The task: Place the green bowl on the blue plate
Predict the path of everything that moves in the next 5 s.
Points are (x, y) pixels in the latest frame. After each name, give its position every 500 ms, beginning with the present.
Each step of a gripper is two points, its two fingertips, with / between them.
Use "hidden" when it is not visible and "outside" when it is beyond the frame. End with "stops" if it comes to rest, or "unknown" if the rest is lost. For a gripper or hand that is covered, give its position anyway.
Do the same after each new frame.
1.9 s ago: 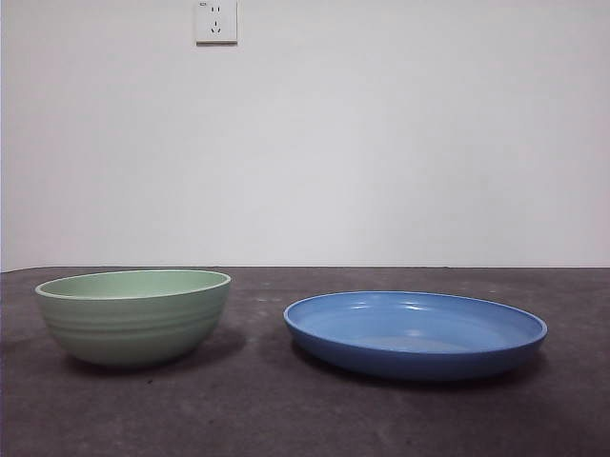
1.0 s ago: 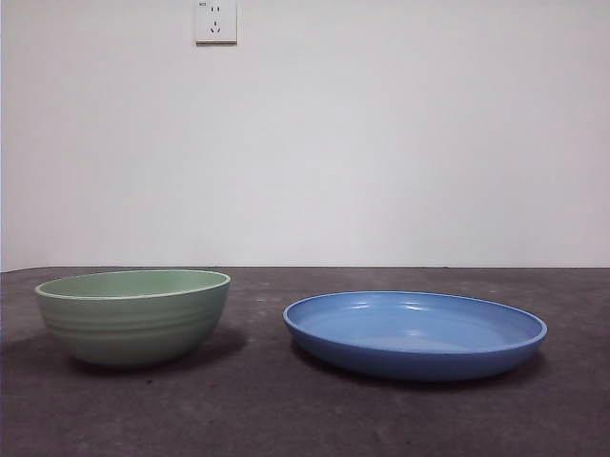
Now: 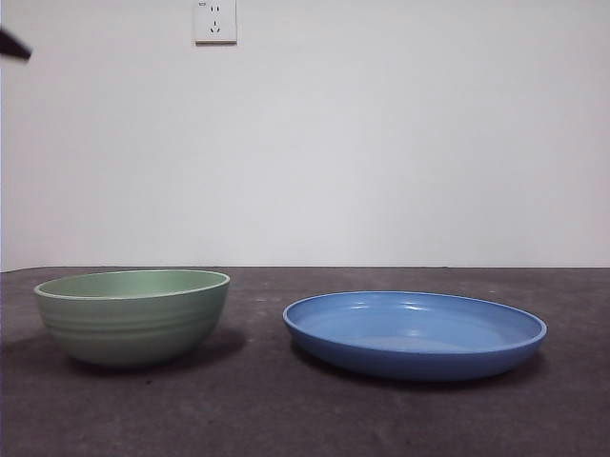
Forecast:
green bowl: (132, 317) (132, 317) (132, 317) (132, 317) (147, 301) (192, 251) (272, 231) (382, 265) (406, 298) (403, 306) (403, 306)
left gripper: (0, 152)/(30, 56) (11, 219)/(111, 140) (16, 290)/(118, 227) (29, 327)/(110, 290) (62, 300)/(99, 289) (113, 247)/(136, 239) (197, 224)/(212, 218) (306, 254)/(319, 250) (316, 283)/(355, 277) (264, 245)/(349, 228) (148, 107)/(235, 100)

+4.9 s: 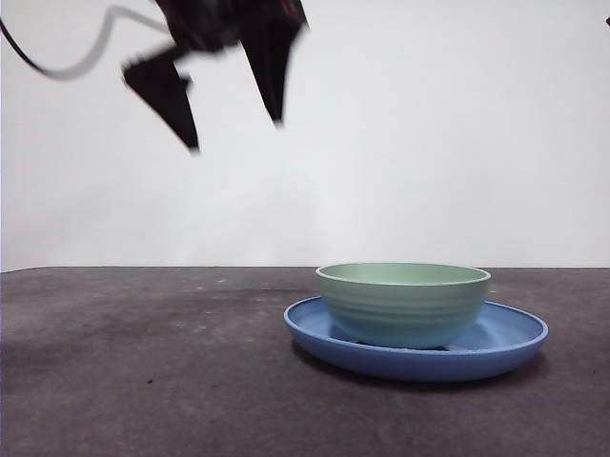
green bowl: (403, 306) (403, 306) (403, 306) (403, 306) (403, 306) (403, 306) (403, 306) (406, 298) (341, 232) (265, 289) (259, 306)
blue plate: (415, 336) (415, 336) (415, 336) (415, 336) (415, 336) (415, 336) (415, 336) (416, 329) (349, 261) (274, 317) (265, 335)
left gripper: (196, 151)/(279, 125) (28, 1)/(125, 38) (0, 29)/(13, 9) outside outside outside outside outside outside outside outside
right gripper: outside outside outside outside (522, 172)/(608, 214) (503, 258)/(574, 300) (499, 312)/(548, 339) (506, 325)/(534, 331) (440, 255)/(457, 256) (374, 305)/(390, 304) (350, 309)/(394, 331)

